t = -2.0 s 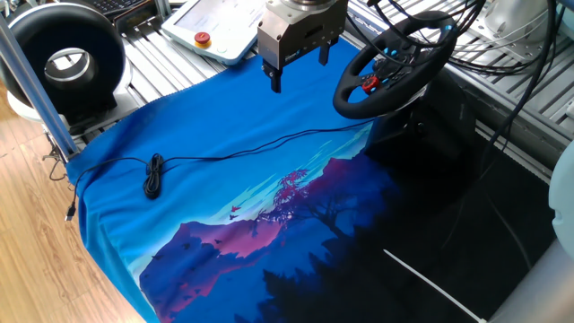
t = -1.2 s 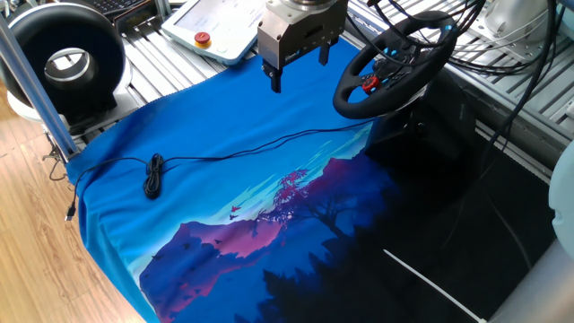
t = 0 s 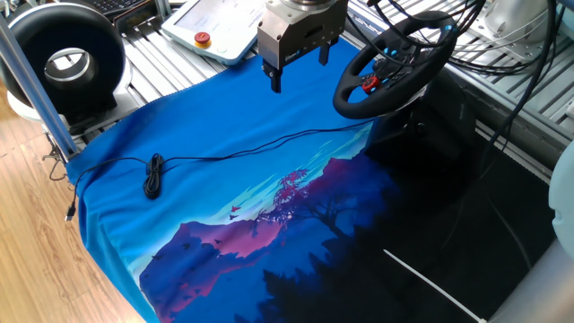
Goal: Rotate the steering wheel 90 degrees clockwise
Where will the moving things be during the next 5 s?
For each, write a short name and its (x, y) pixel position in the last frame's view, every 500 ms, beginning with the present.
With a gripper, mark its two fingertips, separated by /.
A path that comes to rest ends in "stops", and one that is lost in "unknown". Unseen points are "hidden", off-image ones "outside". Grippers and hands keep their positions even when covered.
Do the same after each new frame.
two-finger robot gripper: (276, 92)/(324, 64) (281, 94)/(324, 67) (289, 93)/(322, 73) (298, 90)/(317, 77) (306, 86)/(312, 82) stops

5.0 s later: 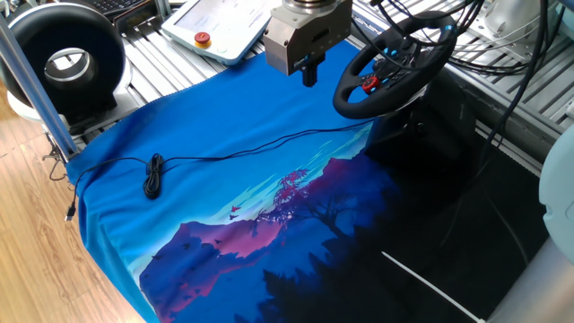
two-finger robot gripper: (309, 86)/(313, 83) (309, 86)/(313, 83) (311, 86)/(315, 83) (307, 88)/(315, 83) (308, 94)/(323, 82) (323, 99)/(342, 77) (350, 105)/(355, 79) (408, 100)/(386, 78) (419, 74)/(404, 55) stops

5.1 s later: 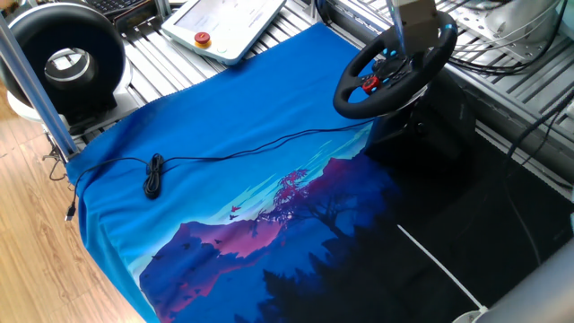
two-finger robot gripper: (417, 72)/(404, 55) (418, 81)/(401, 62) (399, 86)/(394, 65) (392, 90)/(387, 68) (392, 89)/(384, 69) (392, 87)/(385, 67) (390, 86)/(390, 65) (398, 79)/(398, 59) (411, 68)/(409, 49) (421, 60)/(416, 43) (429, 55)/(423, 40)

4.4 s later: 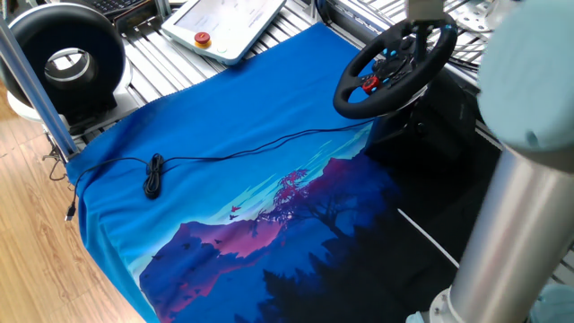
two-finger robot gripper: (419, 61)/(415, 43) (428, 56)/(422, 41) (436, 51)/(428, 38) (445, 46)/(434, 36) (443, 48)/(431, 39) (445, 49)/(431, 44) (445, 53)/(432, 49) (443, 59)/(430, 54) (438, 65)/(425, 58) (422, 73)/(412, 65) (406, 82)/(397, 72)

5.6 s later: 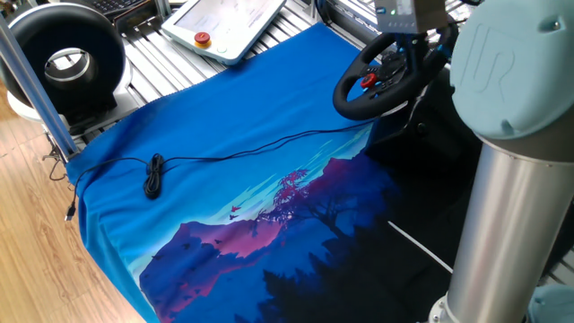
two-finger robot gripper: (418, 73)/(407, 66) (438, 58)/(425, 53) (447, 49)/(434, 46) (448, 48)/(436, 44) (445, 54)/(433, 49) (434, 64)/(423, 58) (420, 76)/(411, 66) (403, 88)/(395, 74) (412, 77)/(402, 61) (426, 65)/(410, 53) (439, 56)/(416, 46)

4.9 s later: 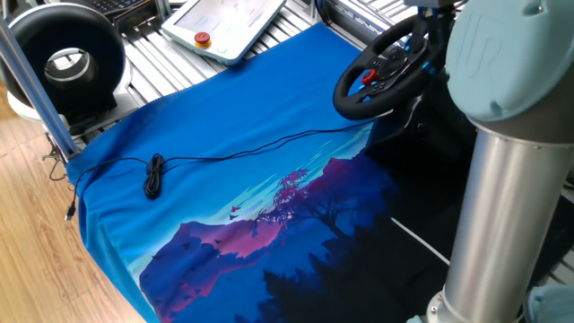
two-finger robot gripper: (438, 57)/(416, 46) (445, 53)/(413, 48) (443, 61)/(415, 52) (432, 70)/(411, 59) (419, 80)/(405, 65) (401, 91)/(393, 74) (393, 92)/(384, 74) (408, 77)/(394, 62) (434, 63)/(419, 53) (440, 60)/(425, 51) (448, 57)/(432, 50)

